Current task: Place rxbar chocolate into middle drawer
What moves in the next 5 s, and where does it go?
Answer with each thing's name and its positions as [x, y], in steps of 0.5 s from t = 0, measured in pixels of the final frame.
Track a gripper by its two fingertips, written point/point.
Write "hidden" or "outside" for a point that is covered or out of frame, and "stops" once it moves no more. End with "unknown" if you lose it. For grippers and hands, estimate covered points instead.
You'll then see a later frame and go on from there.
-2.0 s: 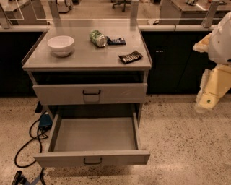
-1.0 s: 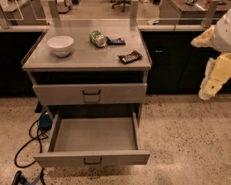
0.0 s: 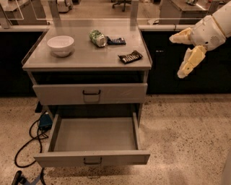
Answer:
robot gripper with yellow fingers: [170, 39]/[180, 76] [169, 39]/[178, 76] [152, 35]/[159, 68] [135, 31]/[140, 61] [129, 32]/[133, 62] [125, 35]/[127, 63] [122, 40]/[123, 67] [125, 47]/[125, 72] [128, 48]/[126, 73] [131, 47]/[128, 72] [133, 46]/[129, 72]

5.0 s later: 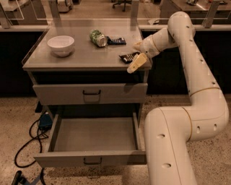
black rxbar chocolate bar: [130, 57] [130, 57] [130, 57] [130, 57] [130, 57] [130, 58] [129, 59] [128, 61] [127, 61] [130, 45] [130, 40]
robot gripper with yellow fingers: [133, 46]/[129, 72] [132, 47]/[129, 72] [132, 47]/[128, 72] [129, 50]/[126, 70] [128, 51]/[126, 69] [127, 52]/[125, 67] [124, 56]/[123, 60] [123, 58]/[123, 63] [122, 59]/[122, 63] [124, 44]/[124, 48] [124, 40]/[123, 43]

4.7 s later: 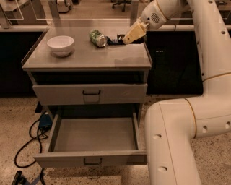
black rxbar chocolate bar: [131, 39] [130, 41] [128, 43] [126, 44] [123, 53] [122, 72] [123, 89] [125, 100] [127, 103] [128, 106] [127, 108]
robot gripper with yellow fingers: [125, 39]/[125, 42] [123, 40]/[122, 44] [121, 42]/[120, 45] [119, 42]/[118, 46] [116, 52]/[115, 55] [115, 70]/[114, 74] [115, 88]/[114, 91] [118, 98]/[117, 101] [121, 101]/[120, 104] [122, 104]/[121, 106] [121, 106]/[120, 108]

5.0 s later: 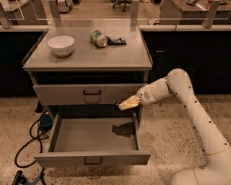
black rxbar chocolate bar: [127, 108] [131, 120] [130, 123] [126, 122] [125, 122] [119, 126] [116, 128] [114, 129] [112, 133] stops
robot gripper with yellow fingers: [121, 106]/[120, 108] [124, 117]/[123, 119] [124, 120]/[123, 122] [120, 120]/[120, 122] [119, 120]/[118, 122] [114, 124]/[113, 126] [111, 126]/[110, 128] [109, 127]/[108, 129] [107, 131]/[106, 133] stops

